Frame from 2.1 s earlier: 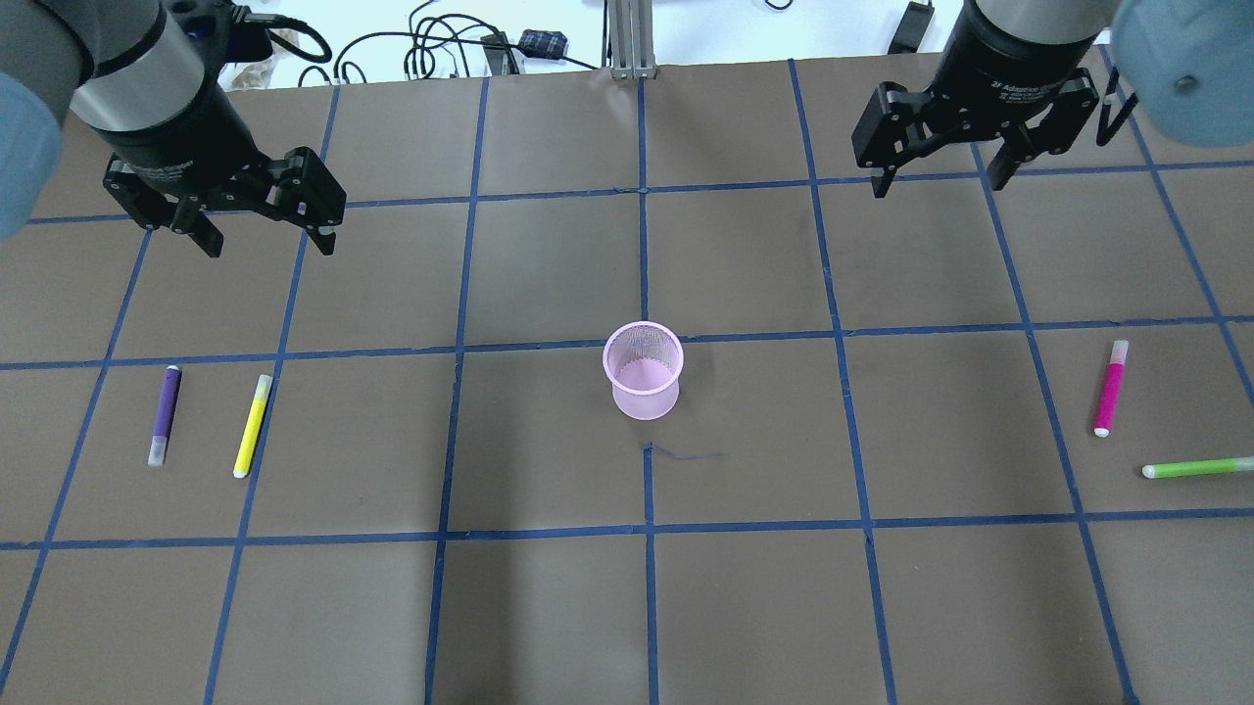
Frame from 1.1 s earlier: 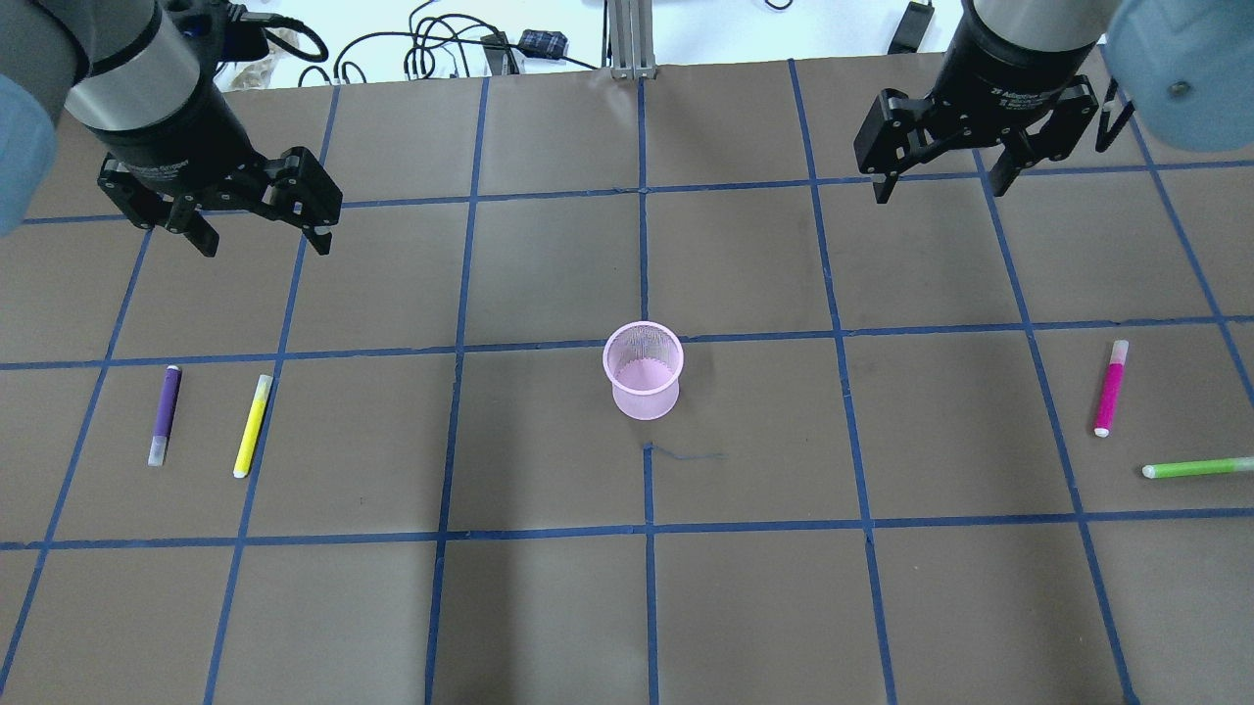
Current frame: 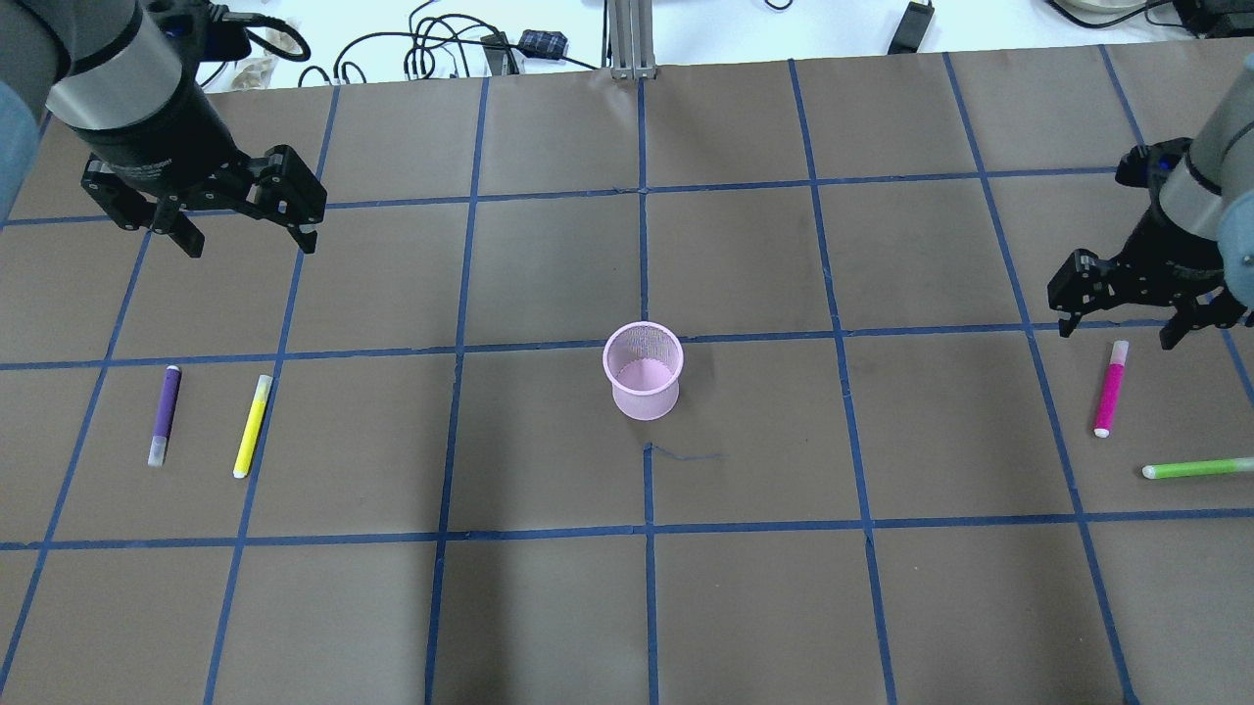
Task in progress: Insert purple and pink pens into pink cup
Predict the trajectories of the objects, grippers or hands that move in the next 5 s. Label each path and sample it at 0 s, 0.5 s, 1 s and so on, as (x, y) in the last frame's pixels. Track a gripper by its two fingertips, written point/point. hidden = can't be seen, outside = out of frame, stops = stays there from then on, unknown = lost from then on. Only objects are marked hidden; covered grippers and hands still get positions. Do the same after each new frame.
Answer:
pink pen: (1111, 388) (1111, 388) (1111, 388) (1111, 388) (1111, 388) (1111, 388) (1111, 388) (1111, 388) (1070, 372) (994, 343) (919, 314)
robot's left gripper: (205, 250)/(308, 246) (96, 281)/(196, 262) (26, 320)/(119, 298) (30, 355)/(115, 335) (75, 367)/(151, 349) (104, 378)/(175, 360) (126, 388)/(189, 372) (139, 391)/(191, 378) (147, 394)/(192, 382) (165, 392)/(179, 388) (154, 386)/(167, 383)
robot's right gripper: (1065, 326)/(1159, 339) (1086, 372)/(1177, 382) (1075, 392)/(1160, 406) (1069, 403)/(1149, 419) (1073, 411)/(1143, 425) (1080, 414)/(1137, 425) (1081, 415)/(1134, 426) (1083, 419)/(1130, 429) (1105, 423)/(1120, 426) (1126, 408)/(1142, 412) (940, 345)/(956, 351)

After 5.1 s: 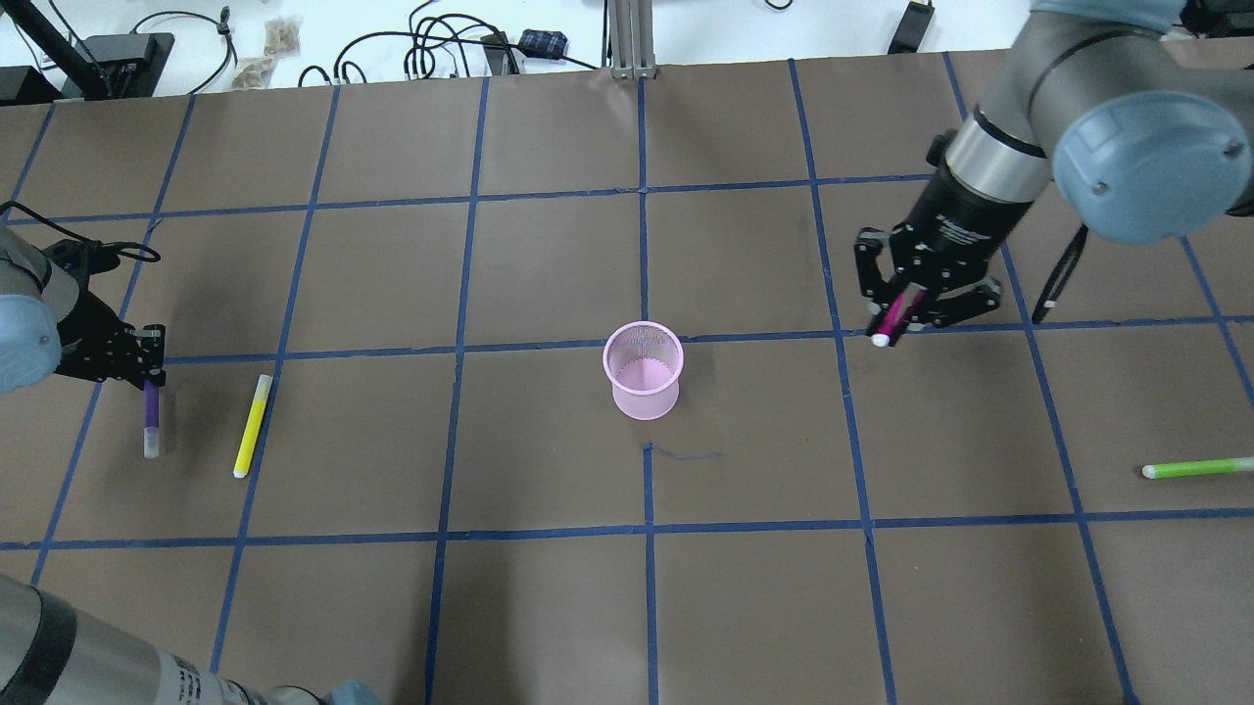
pink pen: (901, 307) (695, 295) (617, 303) (616, 324) (614, 348) (618, 359) (628, 363) stops
purple pen: (151, 409) (131, 392) (124, 357) (163, 318) (178, 309) (181, 300) (191, 287) (210, 273) (327, 235) (448, 213) (554, 233)
robot's left gripper: (150, 383)/(163, 380) (129, 364)/(143, 361) (123, 323)/(137, 320) (163, 278)/(178, 276) (172, 268)/(187, 265) (174, 263)/(189, 261) (178, 259)/(193, 256) (196, 231)/(211, 229) (299, 190)/(314, 187) (433, 162)/(448, 157) (538, 192)/(553, 186)
robot's right gripper: (879, 333)/(894, 340) (649, 310)/(660, 322) (582, 304)/(590, 317) (580, 330)/(587, 343) (575, 351)/(582, 364) (581, 367)/(589, 381) (616, 341)/(649, 387) (688, 276)/(758, 326) (803, 224)/(897, 242) (857, 186)/(960, 189) (886, 191)/(990, 190)

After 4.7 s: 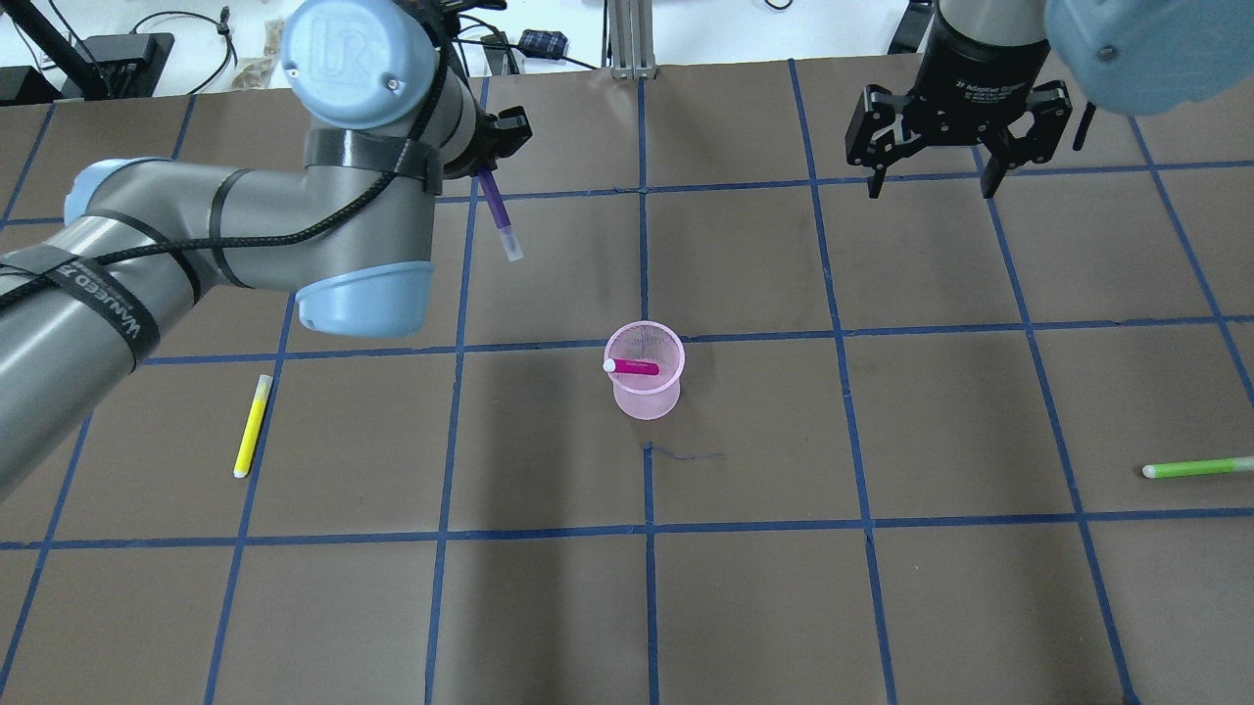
purple pen: (498, 213) (592, 245) hidden hidden hidden hidden hidden (652, 354) stops
robot's left gripper: (476, 167)/(491, 162) (571, 203)/(585, 198) (604, 246)/(618, 240) (612, 292)/(625, 286) (623, 305)/(635, 298) (624, 312)/(637, 306) (608, 317)/(654, 296) (593, 300)/(665, 270) (510, 239)/(592, 225) (370, 224)/(461, 215) (281, 241)/(376, 233)
robot's right gripper: (876, 190)/(980, 190) (887, 191)/(991, 188) (893, 194)/(997, 181) (898, 193)/(1001, 178) (905, 191)/(1009, 177) (901, 190)/(1005, 177) (902, 188)/(1005, 175) (902, 187)/(1005, 174) (890, 189)/(993, 176) (870, 182)/(972, 173) (872, 178)/(975, 169)

